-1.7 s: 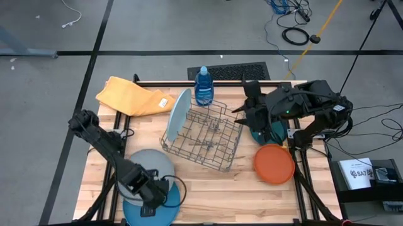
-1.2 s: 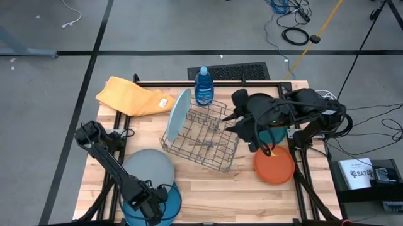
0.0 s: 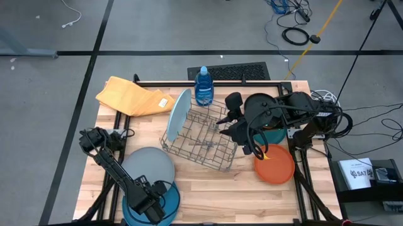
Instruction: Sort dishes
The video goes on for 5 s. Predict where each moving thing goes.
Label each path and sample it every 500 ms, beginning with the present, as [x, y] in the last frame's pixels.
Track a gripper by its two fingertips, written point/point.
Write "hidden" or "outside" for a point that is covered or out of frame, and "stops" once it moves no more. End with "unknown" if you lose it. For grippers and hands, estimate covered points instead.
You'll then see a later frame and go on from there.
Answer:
grey plate: [147, 175] [147, 171] [144, 171] [148, 168] [165, 163] [181, 154] [188, 154] [192, 146] [195, 129] [199, 110] [202, 94]
robot's left gripper: [148, 191]/[152, 201] [149, 194]/[150, 197] [146, 199]/[146, 199] [148, 188]/[148, 188] [159, 184]/[159, 184] [166, 182]/[166, 182] [169, 183]/[169, 183] [174, 177]/[174, 177] [167, 163]/[165, 172] [140, 123]/[142, 133] [140, 123]/[142, 133]
robot's right gripper: [219, 131]/[216, 124] [219, 132]/[216, 124] [218, 131]/[216, 124] [218, 132]/[216, 124] [219, 134]/[217, 127] [218, 140]/[213, 130] [217, 147]/[209, 136] [213, 149]/[212, 148] [222, 146]/[221, 146] [213, 114]/[213, 114] [209, 113]/[209, 113]

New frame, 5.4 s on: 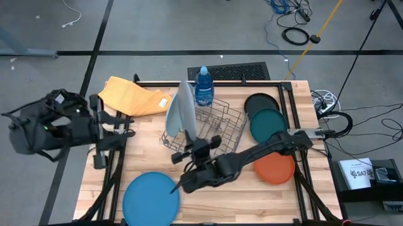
grey plate: [187, 112] [185, 108] [183, 107] [183, 107] [184, 109] [184, 111] [185, 111] [185, 110] [182, 109] [179, 108] [180, 104]
robot's left gripper: [135, 121]/[136, 131] [125, 105]/[125, 113] [137, 106]/[139, 115] [157, 93]/[162, 99] [160, 89]/[168, 95] [163, 90]/[170, 94] [158, 100]/[165, 105] [165, 100]/[172, 104] [171, 100]/[171, 100] [168, 96]/[168, 96] [162, 89]/[162, 89]
robot's right gripper: [187, 128]/[187, 128] [182, 122]/[182, 121] [182, 123]/[182, 123] [182, 124]/[182, 124] [183, 125]/[183, 125] [183, 127]/[183, 127] [183, 127]/[184, 127] [184, 126]/[184, 126] [183, 128]/[184, 127] [174, 135]/[180, 129] [172, 146]/[179, 137]

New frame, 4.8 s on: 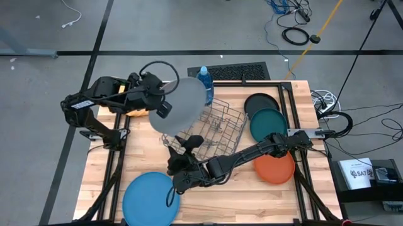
grey plate: [178, 107] [185, 103] [195, 112] [193, 111] [187, 106] [187, 109] [184, 109] [184, 110] [184, 111] [184, 110] [182, 106]
robot's left gripper: [162, 89]/[162, 89] [166, 91]/[166, 91] [180, 103]/[180, 103] [176, 102]/[176, 102] [170, 98]/[170, 98] [169, 100]/[169, 100] [164, 97]/[164, 97] [163, 96]/[163, 96] [169, 105]/[169, 105] [171, 96]/[171, 96] [169, 90]/[169, 90]
robot's right gripper: [169, 145]/[176, 135] [188, 144]/[196, 137] [210, 155]/[216, 148] [220, 167]/[221, 165] [215, 158]/[215, 158] [201, 117]/[201, 117] [185, 109]/[185, 109] [194, 128]/[194, 128] [243, 118]/[243, 118] [259, 104]/[259, 104] [259, 105]/[259, 105]

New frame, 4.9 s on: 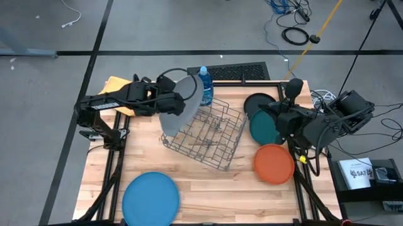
grey plate: [181, 105] [183, 109] [182, 109] [182, 110] [181, 111] [181, 112] [181, 111] [181, 110] [181, 111] stops
robot's left gripper: [169, 90]/[169, 90] [174, 95]/[174, 95] [174, 95]/[174, 95] [172, 95]/[172, 95] [172, 96]/[172, 96] [171, 99]/[171, 99] [169, 97]/[169, 97] [169, 96]/[169, 96] [163, 95]/[166, 98] [150, 90]/[154, 95] [141, 83]/[145, 88]
robot's right gripper: [259, 105]/[259, 105] [258, 105]/[258, 105] [257, 105]/[257, 105] [257, 104]/[257, 104] [235, 116]/[235, 116] [218, 91]/[216, 85] [198, 87]/[195, 80] [191, 87]/[191, 86] [193, 86]/[193, 86] [188, 86]/[188, 86] [181, 90]/[181, 90]

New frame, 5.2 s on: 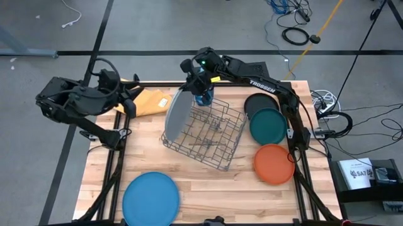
robot's left gripper: [140, 82]/[144, 87] [138, 82]/[142, 87] [138, 82]/[143, 87] [139, 83]/[144, 88] [144, 89]/[148, 94] [153, 101]/[157, 106] [160, 109]/[163, 114] [160, 116]/[163, 122] stops
robot's right gripper: [180, 90]/[179, 90] [182, 91]/[182, 91] [188, 100]/[184, 94] [190, 102]/[183, 92] [198, 127]/[190, 115] [194, 172]/[185, 162] [186, 200]/[176, 193] [180, 214]/[173, 209] [180, 211]/[173, 206] [178, 207]/[172, 204] [177, 206]/[177, 206]

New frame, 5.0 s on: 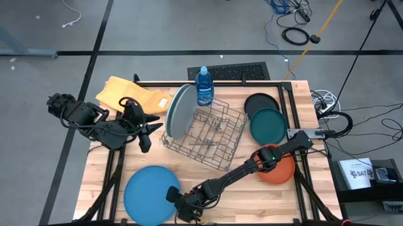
large bright blue plate: [152, 195] [151, 196] [165, 156] [196, 119] [202, 119] [185, 120] [179, 115] [189, 116] [189, 115] stops
robot's left gripper: [160, 118]/[163, 123] [162, 119]/[164, 124] [162, 122]/[161, 129] [140, 116]/[137, 124] [141, 119]/[138, 127] [143, 121]/[139, 129] stops
robot's right gripper: [177, 206]/[177, 206] [175, 210]/[174, 210] [180, 195]/[180, 195] [194, 148]/[194, 148] [203, 141]/[203, 141] [176, 147]/[176, 147] [175, 140]/[175, 140] [184, 136]/[184, 136] [185, 130]/[185, 130] [186, 126]/[186, 126] [176, 128]/[179, 126]

